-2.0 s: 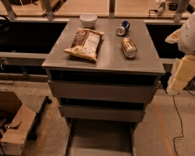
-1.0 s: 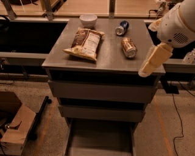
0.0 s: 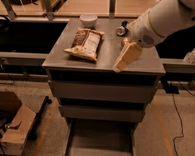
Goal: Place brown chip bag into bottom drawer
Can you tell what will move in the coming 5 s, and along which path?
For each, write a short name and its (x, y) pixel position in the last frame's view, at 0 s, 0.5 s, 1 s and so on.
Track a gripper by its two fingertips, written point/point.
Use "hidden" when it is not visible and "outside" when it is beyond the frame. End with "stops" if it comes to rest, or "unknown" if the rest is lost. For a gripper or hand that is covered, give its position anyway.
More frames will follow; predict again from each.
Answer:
robot gripper: (116, 70)/(127, 27) (108, 67)/(120, 27) (101, 63)/(114, 26) (96, 60)/(111, 26) (93, 61)/(108, 30) (84, 61)/(100, 33) (78, 60)/(93, 35) (77, 60)/(92, 36) (76, 60)/(90, 37) (78, 56)/(88, 40) (81, 52)/(87, 43)

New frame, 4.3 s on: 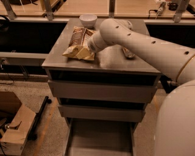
brown chip bag: (82, 44) (83, 42) (83, 41) (84, 41) (86, 41) (88, 47) (90, 53) (93, 63) (98, 79) (104, 95) (104, 105)
robot gripper: (78, 57)/(88, 39) (80, 54)/(87, 42) (81, 52)/(87, 43) (82, 51)/(87, 43) (84, 49)/(87, 44) (87, 53)/(89, 48) (89, 58)/(92, 53) (93, 66)/(95, 61) (99, 83)/(101, 78) (104, 99)/(107, 94) (104, 110)/(107, 104)

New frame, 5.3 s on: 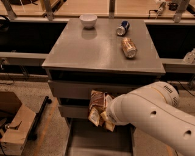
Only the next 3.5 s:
brown chip bag: (103, 110) (102, 116) (101, 120) (101, 123) (102, 125) (103, 128) (104, 133) (103, 136)
robot gripper: (102, 115)/(105, 109) (102, 120)/(105, 115) (102, 124)/(105, 119) (102, 127)/(104, 122) (103, 128)/(105, 123) (105, 130)/(107, 126) (106, 134)/(108, 130) (105, 138)/(107, 134)

